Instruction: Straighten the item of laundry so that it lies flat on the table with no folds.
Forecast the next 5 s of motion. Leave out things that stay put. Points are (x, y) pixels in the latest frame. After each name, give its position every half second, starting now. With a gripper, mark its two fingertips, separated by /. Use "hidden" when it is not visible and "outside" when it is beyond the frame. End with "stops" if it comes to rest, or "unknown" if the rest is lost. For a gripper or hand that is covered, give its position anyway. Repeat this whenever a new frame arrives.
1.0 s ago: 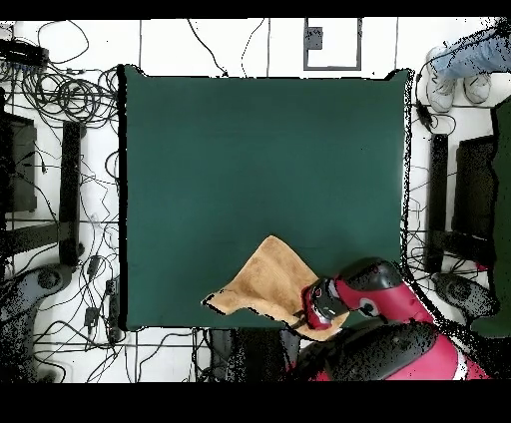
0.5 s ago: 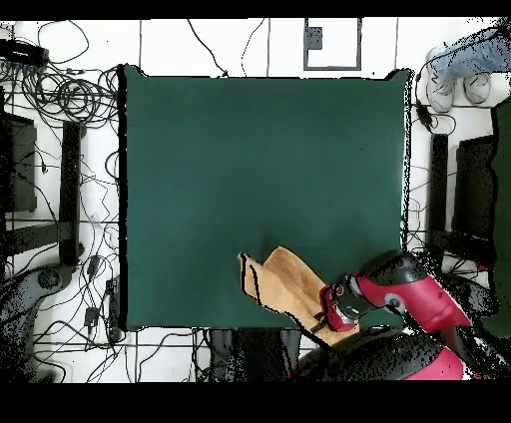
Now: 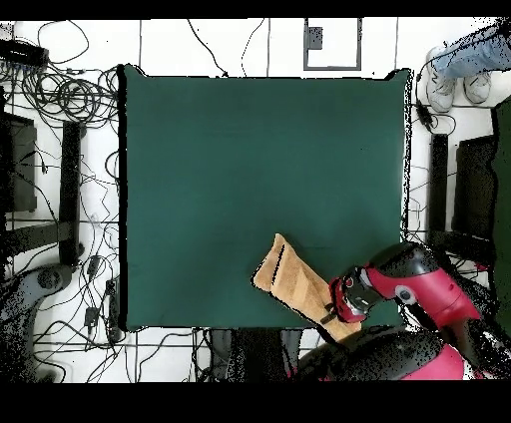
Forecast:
tan towel: (305, 291) (313, 292) (318, 294) (321, 294) (322, 294) (321, 292) (320, 291) (319, 289) (319, 255) (319, 234) (319, 235)
red robot gripper with black fingers: (321, 322)/(325, 306) (330, 320)/(334, 305) (337, 323)/(340, 308) (340, 323)/(344, 308) (342, 318)/(347, 304) (341, 306)/(349, 296) (338, 302)/(346, 293) (332, 294)/(339, 288) (335, 246)/(339, 245) (331, 224)/(335, 223) (331, 225)/(335, 224)

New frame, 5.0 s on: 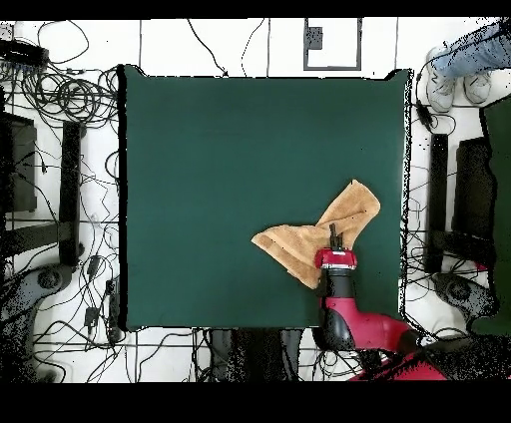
tan towel: (319, 235) (301, 235) (290, 232) (289, 228) (287, 224) (283, 223) stops
red robot gripper with black fingers: (331, 225)/(335, 224) (304, 218)/(313, 217) (286, 211)/(297, 208) (282, 208)/(294, 204) (285, 204)/(295, 203) (283, 199)/(288, 200) (280, 199)/(284, 200) (281, 197)/(285, 199) (280, 196)/(284, 199) (279, 197)/(282, 199) (275, 196)/(277, 202)

